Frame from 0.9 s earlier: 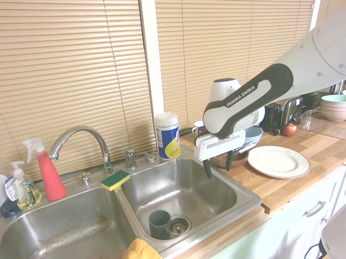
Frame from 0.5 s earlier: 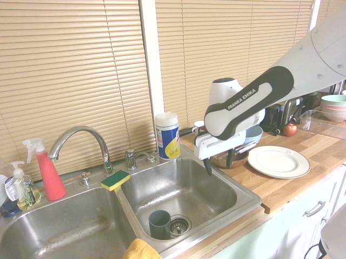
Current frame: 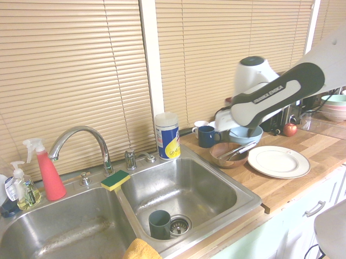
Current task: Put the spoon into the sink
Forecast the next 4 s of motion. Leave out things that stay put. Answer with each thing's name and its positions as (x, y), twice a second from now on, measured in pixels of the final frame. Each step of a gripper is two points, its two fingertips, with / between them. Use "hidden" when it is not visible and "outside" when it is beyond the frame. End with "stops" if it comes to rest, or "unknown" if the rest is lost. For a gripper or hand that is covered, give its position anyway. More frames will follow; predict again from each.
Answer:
metal spoon: (238, 135) (238, 135) (238, 135) (238, 135) (238, 135) (238, 135) (241, 135) (242, 129) (231, 123)
robot gripper: (228, 142)/(249, 137) (229, 139)/(249, 133) (230, 135)/(248, 130) (231, 135)/(248, 130) (235, 135)/(250, 130) (238, 135)/(250, 132) (241, 135)/(246, 133) (241, 128)/(244, 127) (230, 122)/(233, 120)

